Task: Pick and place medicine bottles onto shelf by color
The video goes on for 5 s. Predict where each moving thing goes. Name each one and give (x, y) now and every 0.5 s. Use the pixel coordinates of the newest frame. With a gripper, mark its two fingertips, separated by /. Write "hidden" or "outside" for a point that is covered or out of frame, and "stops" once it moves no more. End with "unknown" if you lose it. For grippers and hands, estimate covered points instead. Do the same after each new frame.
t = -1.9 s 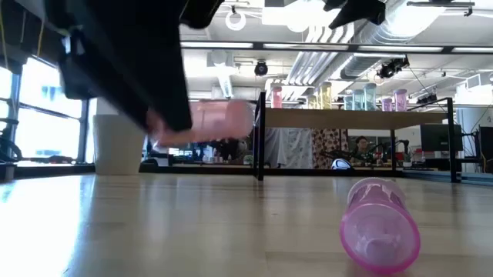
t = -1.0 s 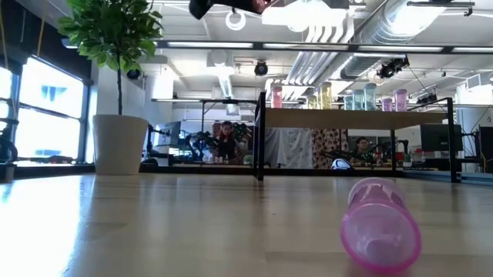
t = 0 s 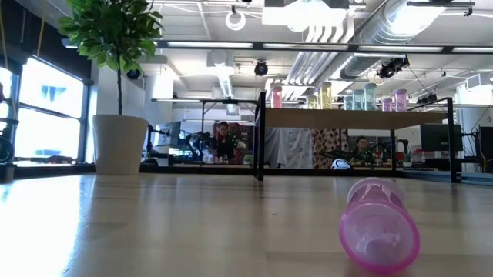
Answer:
pink medicine bottle: hidden hidden hidden hidden (304, 0) (303, 1) (302, 1) (302, 1) (302, 2) (303, 2) (308, 11)
robot's left gripper: outside outside outside (309, 8)/outside (308, 7)/outside (307, 11)/(311, 3) (305, 14)/(310, 6) (306, 14)/(310, 7) (306, 15)/(310, 8) (301, 25)/(309, 13) (275, 38)/(284, 25)
robot's right gripper: outside outside outside outside outside outside outside outside outside outside (313, 2)/(316, 11)

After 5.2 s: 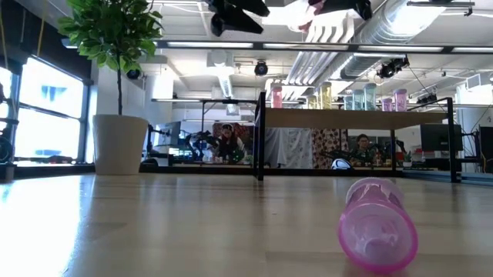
pink medicine bottle: (310, 15) (300, 27) (291, 42) (285, 69) (285, 80) (282, 86) (280, 92) stops
robot's left gripper: (262, 32)/(270, 19) outside (247, 34)/(250, 13) (238, 13)/outside (234, 4)/outside (234, 3)/outside (234, 3)/outside (234, 3)/outside (234, 3)/outside (233, 6)/outside (231, 1)/outside
robot's right gripper: (311, 6)/(314, 13) (302, 6)/(306, 12) (288, 34)/(291, 38) (281, 63)/(286, 66) (280, 73)/(287, 75) (276, 82)/(283, 84) (277, 85)/(282, 88) (277, 86)/(283, 89) (275, 85)/(284, 89) (278, 72)/(287, 76) (282, 32)/(290, 41)

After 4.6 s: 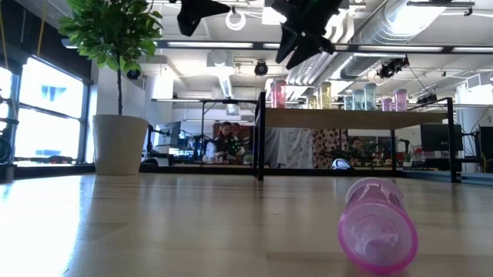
purple medicine bottle: (377, 226) (377, 226) (377, 226) (379, 226) (377, 226) (377, 226) (377, 226) (377, 226) (372, 224) (353, 215) (342, 208)
robot's left gripper: (231, 9)/outside outside outside outside outside (321, 83)/(381, 25) (342, 171)/(415, 135) (361, 207)/(439, 181) (338, 245)/(418, 237) (315, 233)/(366, 253) (316, 240)/(342, 259)
robot's right gripper: (278, 63)/(287, 69) (282, 14)/(290, 25) outside outside outside outside stops

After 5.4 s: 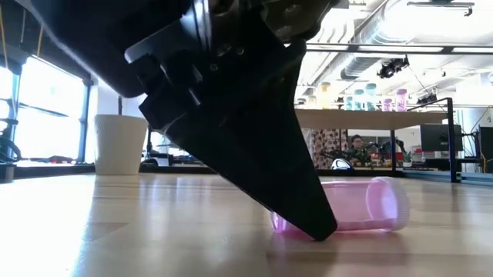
purple medicine bottle: (340, 206) (374, 173) (413, 71) (412, 2) hidden hidden hidden hidden hidden hidden hidden
robot's left gripper: (329, 242)/(343, 252) (365, 190)/(384, 189) (424, 90)/(441, 76) outside outside outside outside outside outside outside outside
robot's right gripper: outside/(327, 1) outside outside outside outside outside outside outside outside stops

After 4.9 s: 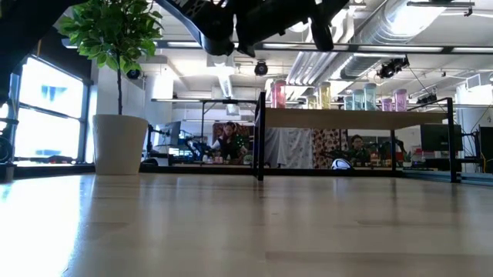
purple medicine bottle: hidden hidden hidden (360, 4) (390, 17) (403, 29) (408, 48) (424, 64) (424, 62) (420, 70) (407, 66)
robot's left gripper: outside (353, 11)/outside (347, 16)/outside (347, 14)/outside (342, 20)/(340, 2) (336, 25)/(339, 13) (312, 14)/(315, 2) (311, 22)/(313, 11) (311, 28)/(313, 17) (317, 21)/(319, 8) (318, 21)/(319, 8)
robot's right gripper: outside outside outside outside (413, 16)/(417, 20) (401, 16)/(404, 20) (407, 36)/(410, 39) (424, 64)/(429, 66) (427, 45)/(433, 49) (412, 66)/(418, 67) (408, 64)/(415, 65)

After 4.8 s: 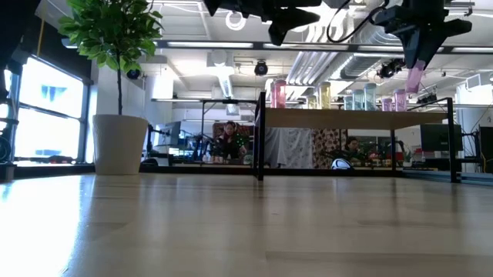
purple medicine bottle: (415, 77) (395, 49) (389, 38) (391, 29) (398, 36) (408, 50) (415, 65) (419, 80) (425, 90) (415, 97) (415, 98)
robot's left gripper: (319, 19)/(320, 7) (317, 22)/(319, 10) (317, 22)/(319, 10) (323, 15)/(324, 1) (327, 11)/outside (325, 17)/outside stops
robot's right gripper: (412, 69)/(419, 70) (396, 42)/(402, 45) (388, 35)/(394, 38) (393, 10)/(399, 18) (397, 42)/(406, 46) (411, 48)/(419, 51) (413, 56)/(423, 58) (418, 78)/(429, 78) (421, 83)/(431, 82) (411, 90)/(420, 89) (410, 92)/(420, 91)

